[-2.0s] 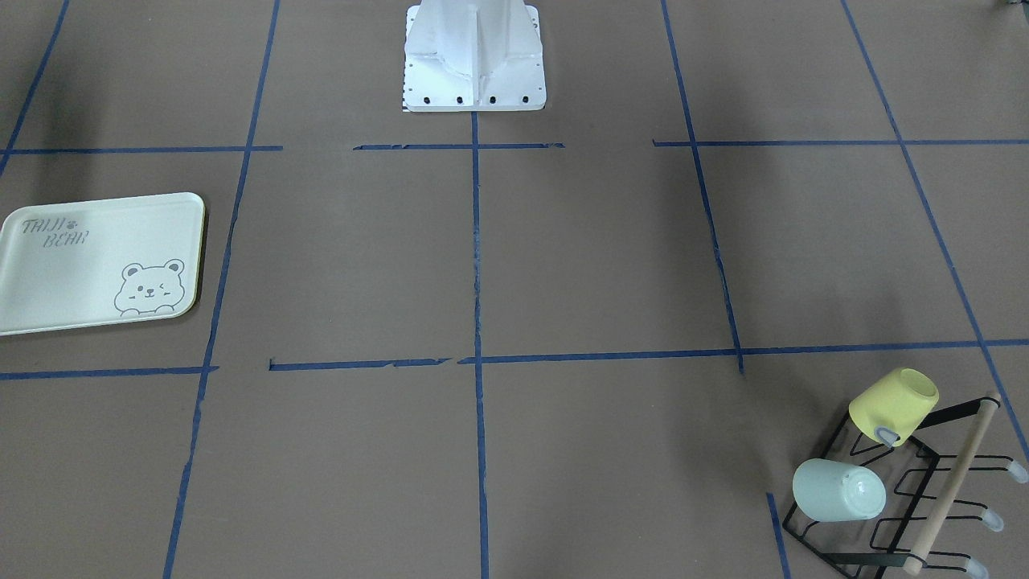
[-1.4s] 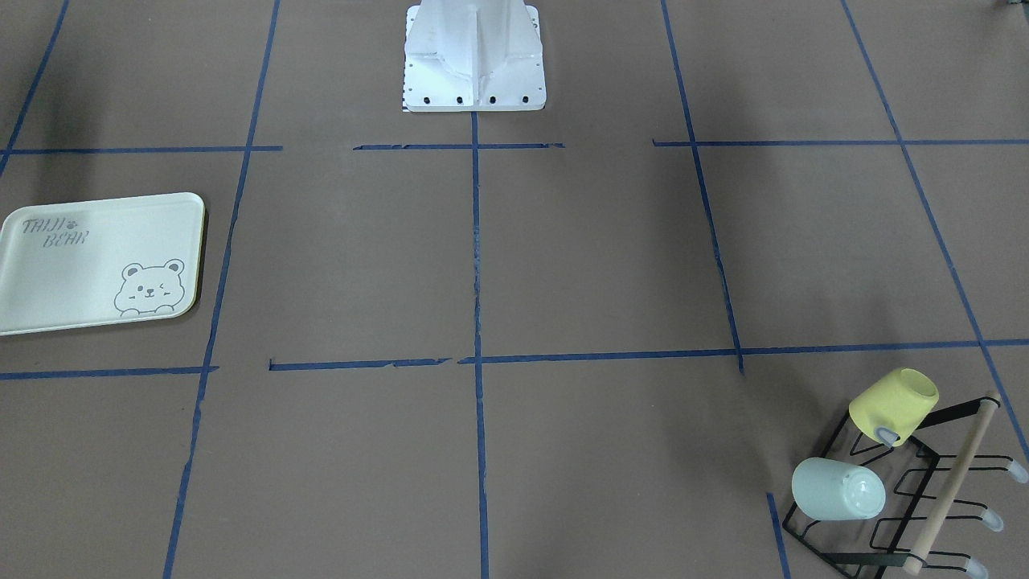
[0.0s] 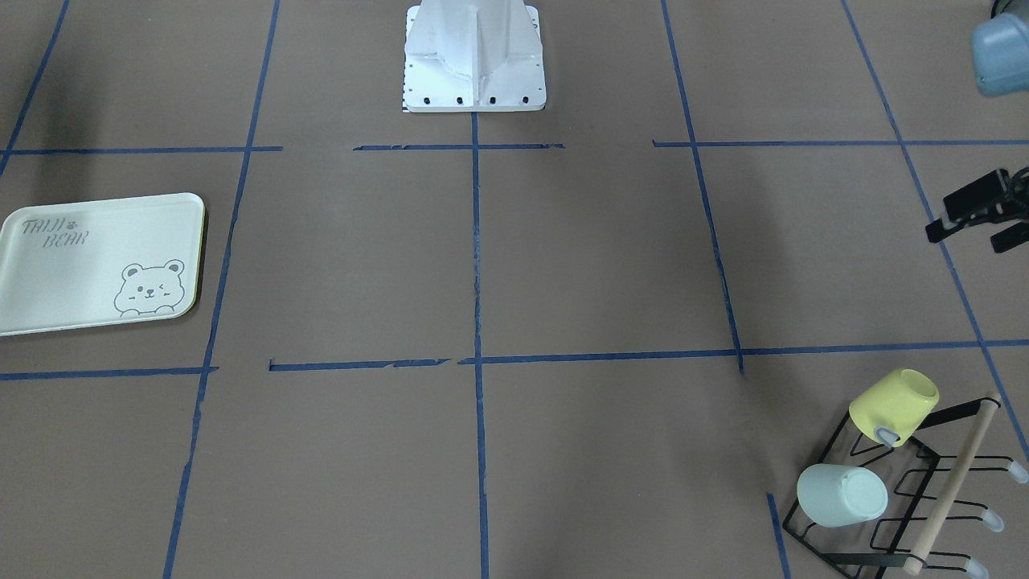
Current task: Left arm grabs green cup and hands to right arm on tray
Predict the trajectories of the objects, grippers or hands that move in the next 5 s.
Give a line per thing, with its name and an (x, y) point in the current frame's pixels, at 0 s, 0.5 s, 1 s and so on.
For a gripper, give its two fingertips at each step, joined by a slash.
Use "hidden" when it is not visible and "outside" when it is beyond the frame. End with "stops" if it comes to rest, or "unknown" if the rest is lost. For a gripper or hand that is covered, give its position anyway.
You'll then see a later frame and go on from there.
pale green cup: (839, 492) (839, 492) (839, 492) (839, 492) (839, 492) (839, 492) (839, 492) (862, 481) (889, 468) (775, 374) (638, 273)
robot's left gripper: (987, 249)/(927, 240) (909, 370)/(843, 374) (891, 443)/(822, 453) (904, 480)/(833, 491) (892, 482)/(822, 492) (884, 482)/(818, 491) (884, 490)/(822, 498) (878, 499)/(829, 504) (926, 477)/(878, 482) (885, 363)/(842, 369) (667, 264)/(627, 270)

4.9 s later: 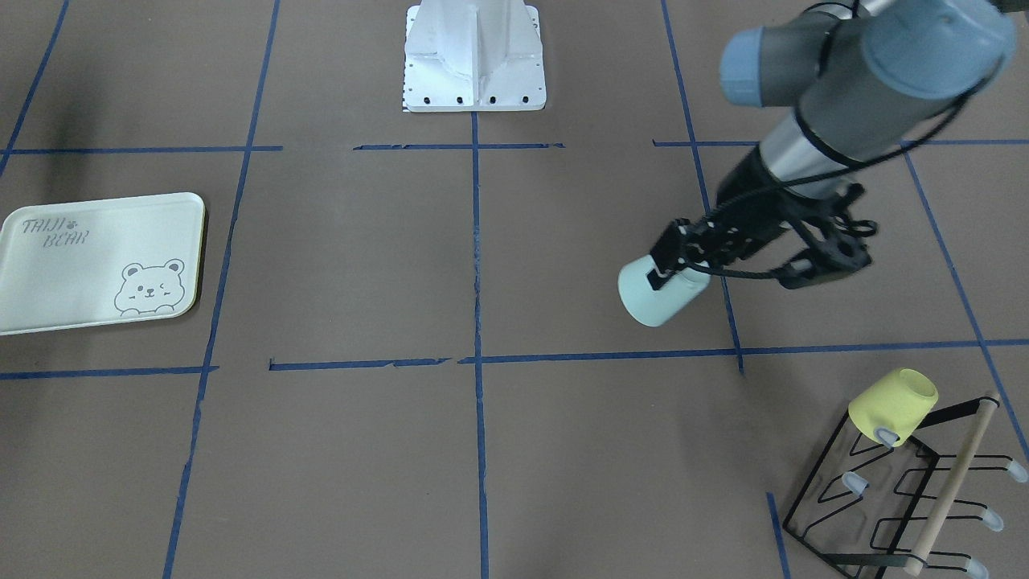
pale green cup: (662, 286) (523, 211) (426, 146) (420, 106) (414, 65) (408, 32) (401, 27) (393, 25) stops
robot's left gripper: (702, 279)/(662, 286) (531, 204)/(494, 200) (434, 141)/(408, 121) (418, 91)/(409, 72) (423, 59)/(422, 44) (418, 46)/(418, 30) (411, 40)/(412, 24) (404, 38)/(405, 21) (394, 39)/(394, 23) stops
robot's right gripper: outside (51, 166)/outside (161, 139)/(124, 174) (234, 53)/(215, 105) outside/(281, 44) outside/(333, 17) outside/(349, 13) outside/(364, 8) outside/(381, 2) outside outside

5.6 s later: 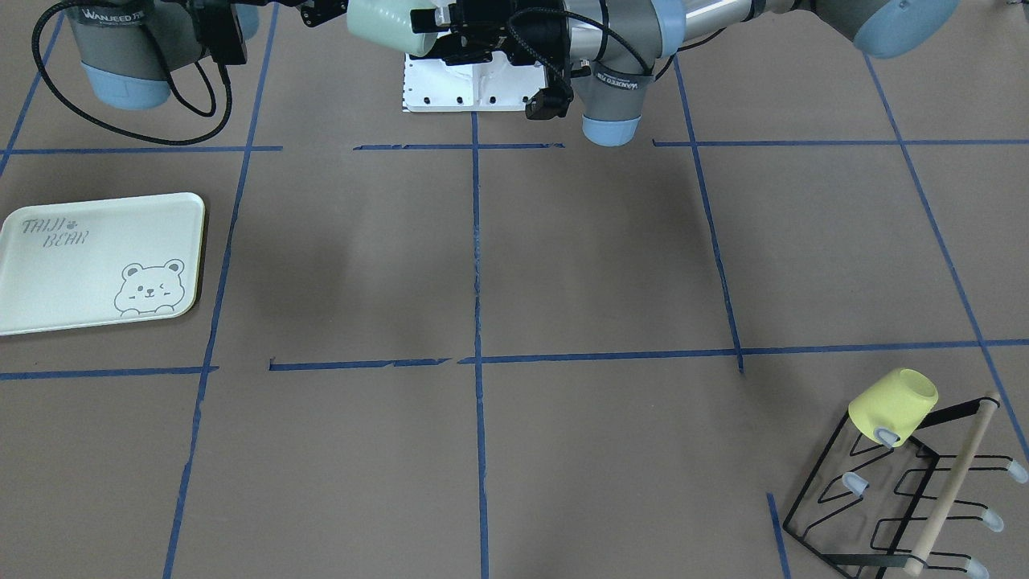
pale green cup: (391, 21) (394, 25) (351, 109) (262, 207) (141, 262) (38, 230) (40, 222) (50, 223) (63, 230) (75, 236) (82, 240)
robot's left gripper: (405, 49)/(408, 23) (428, 79)/(434, 52) (468, 163)/(465, 137) (510, 250)/(474, 236) (595, 294)/(541, 293) (700, 273)/(634, 274) (766, 237)/(698, 234) (792, 214)/(723, 209) stops
robot's right gripper: outside outside (372, 49)/(372, 53) (283, 200)/(281, 202) (166, 264)/(162, 265) (63, 213)/(58, 213) (38, 198)/(33, 199) (87, 201)/(84, 202) (108, 213)/(104, 214) (110, 226)/(107, 227) (105, 228)/(100, 229)

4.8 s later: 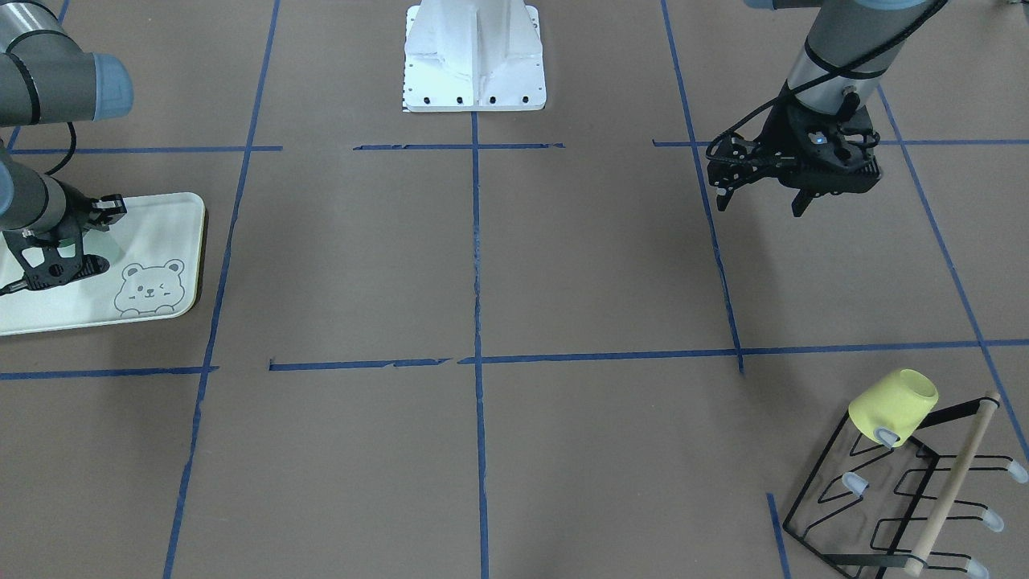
robot's left gripper: (791, 212)/(723, 206) (791, 211)/(722, 206) (797, 205)/(728, 199) (882, 187)/(812, 177) (1016, 167)/(946, 151) outside/(1015, 154) stops
robot's right gripper: (106, 227)/(103, 228) (107, 228)/(88, 233) (64, 216)/outside outside outside outside outside outside outside stops

